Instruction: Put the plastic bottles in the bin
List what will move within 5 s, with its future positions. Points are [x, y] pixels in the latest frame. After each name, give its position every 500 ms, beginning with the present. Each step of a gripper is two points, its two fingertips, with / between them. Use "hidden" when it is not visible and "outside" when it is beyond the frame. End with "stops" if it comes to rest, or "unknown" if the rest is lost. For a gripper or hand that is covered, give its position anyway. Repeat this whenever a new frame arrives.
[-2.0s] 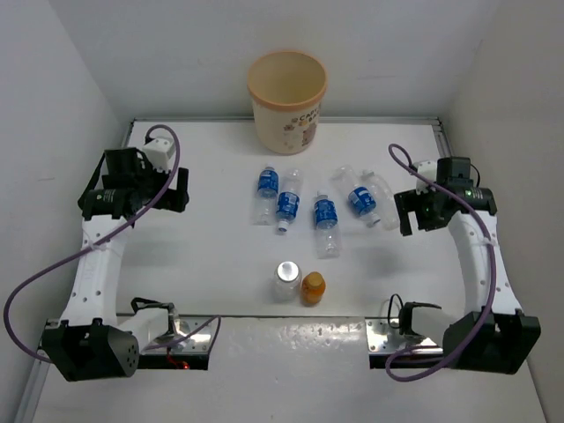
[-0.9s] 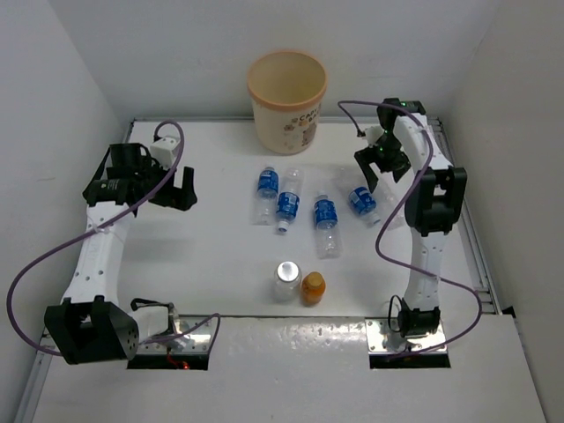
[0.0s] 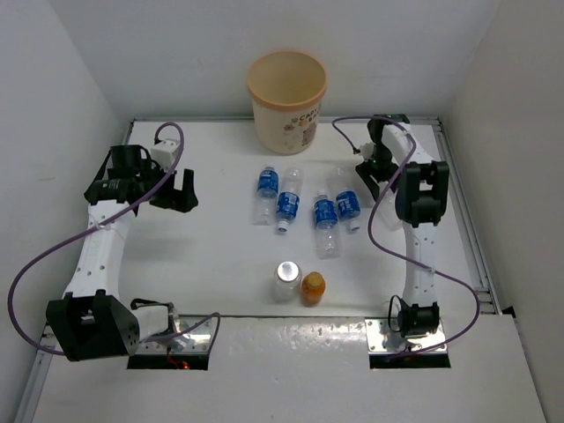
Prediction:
clear unlabelled bottle: [385, 201] [385, 201] [380, 173] [369, 114] [348, 26] [306, 55] [303, 91] [301, 105] stops
blue-label water bottle: [266, 195] [266, 195] [266, 195] [266, 195] [266, 195] [266, 195] [266, 195] [266, 195] [264, 194] [250, 189] [265, 82]
blue-label water bottle: [345, 198] [348, 198] [353, 197] [357, 194] [360, 192] [356, 195] [354, 199] [354, 200] [356, 197] stops
robot's left gripper: [169, 194]/[197, 202] [172, 196]/[199, 204] [172, 196]/[199, 204] [178, 190]/[203, 199] [180, 190]/[204, 199] [183, 197]/[206, 205] [211, 182]/[236, 191] [243, 173]/[269, 178] [255, 182]/[278, 184] [251, 187]/[268, 187] [256, 54]/[279, 64]
robot's right gripper: [378, 201]/[393, 193] [377, 203]/[395, 194] [379, 203]/[393, 196] [354, 104]/[374, 95] [336, 21]/[358, 18] [293, 46]/[313, 43] [294, 64]/[325, 56] [373, 133]/[404, 129] [381, 161]/[407, 160] [379, 162]/[401, 161] [381, 163]/[400, 162]

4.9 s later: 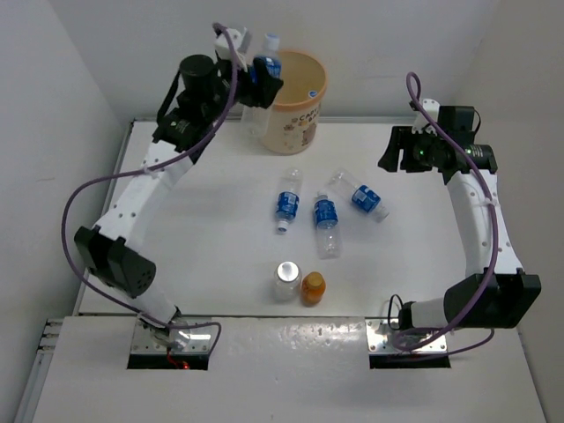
blue-label water bottle: [263, 86] [276, 65] [282, 76] [283, 103] [284, 108] hidden hidden hidden hidden hidden hidden
blue-label water bottle: [359, 195] [357, 197] [356, 197] [356, 197] [357, 193] [358, 178] [348, 133] [318, 71] [296, 73] hidden [289, 98]
robot's left gripper: [258, 72]/[280, 80] [275, 42]/[296, 49] [271, 41]/[296, 46] [246, 47]/[274, 55] [188, 130]/[215, 134] [183, 173]/[209, 172] [202, 156]/[226, 161] [219, 162]/[241, 167] [227, 174]/[250, 178] [276, 176]/[299, 182] [277, 187]/[300, 190]
robot's right gripper: [380, 163]/[400, 162] [382, 166]/[396, 165] [377, 174]/[398, 173] [359, 197]/[378, 189] [343, 193]/[363, 181] [349, 194]/[354, 190] [349, 92]/[362, 86] [305, 17]/[319, 14] [287, 46]/[319, 42] [361, 28]/[402, 26] [395, 146]/[429, 149]

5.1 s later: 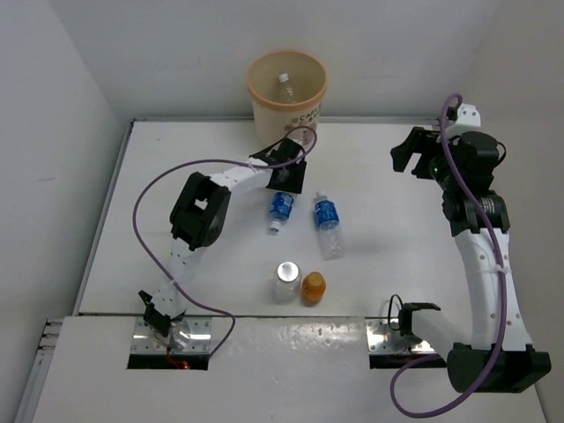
blue-label water bottle: [284, 200] [290, 143] [284, 66] [286, 73] [278, 93] stops
blue-label water bottle: [328, 226] [328, 226] [328, 226] [328, 226] [328, 226] [328, 226] [327, 226] [325, 175] [321, 82] [308, 40] [301, 80]
robot's left gripper: [281, 188]/[298, 191] [294, 124]/[312, 128] [276, 17]/[298, 27] [282, 42]/[301, 49] [261, 30]/[292, 39] [179, 69]/[219, 78] [176, 160]/[209, 163] [179, 162]/[212, 164] [188, 153]/[219, 157] [191, 149]/[221, 153] [207, 160]/[235, 168]
robot's right gripper: [394, 149]/[425, 153] [392, 148]/[416, 150] [381, 167]/[403, 166] [375, 187]/[396, 186] [356, 198]/[375, 196] [325, 208]/[345, 204] [315, 230]/[338, 224] [322, 226]/[330, 224] [309, 76]/[324, 71] [295, 48]/[310, 44] [297, 48]/[330, 39]

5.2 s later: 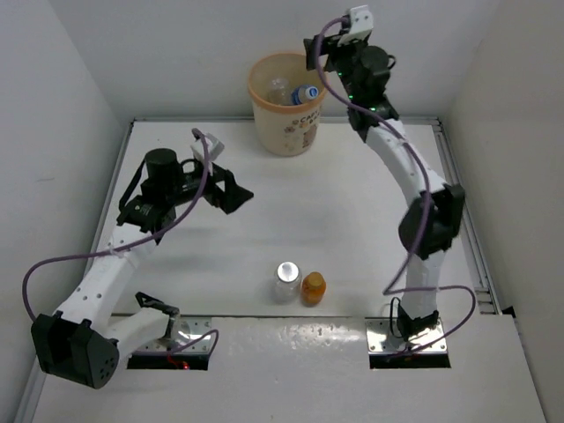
clear bottle with silver cap: [286, 281] [286, 281] [287, 281] [289, 278] [289, 218] [277, 97] [266, 56] [271, 88] [270, 92] stops
robot's left gripper: [233, 175]/[254, 194] [267, 242]/[266, 276] [280, 260]/[272, 292] [298, 261]/[288, 292] [296, 256]/[287, 281] [249, 30]/[275, 58] [254, 40]/[277, 50] [245, 36]/[273, 48] [183, 54]/[218, 71] [185, 127]/[217, 144] [185, 128]/[217, 145]
robot's right gripper: [308, 38]/[341, 30] [365, 140]/[390, 133] [364, 179]/[387, 177] [363, 183]/[385, 180] [364, 186]/[383, 183] [366, 190]/[380, 187] [357, 199]/[378, 194] [344, 220]/[364, 207] [313, 265]/[319, 237] [314, 292]/[316, 268] [317, 292]/[319, 271]

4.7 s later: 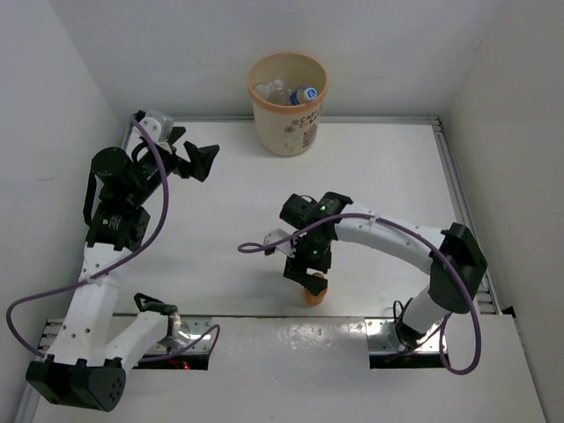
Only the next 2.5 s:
small orange bottle: [315, 289] [315, 287] [315, 283] [285, 139] [311, 49] [308, 71]
robot's left gripper: [185, 128]/[217, 145] [185, 128]/[217, 145] [186, 132]/[218, 149] [188, 132]/[219, 147] [195, 134]/[224, 146] [193, 141]/[222, 150]
robot's right gripper: [314, 294]/[316, 270] [316, 288]/[318, 271] [316, 282]/[317, 270] [289, 150]/[296, 136] [313, 46]/[327, 40] [293, 61]/[322, 47]

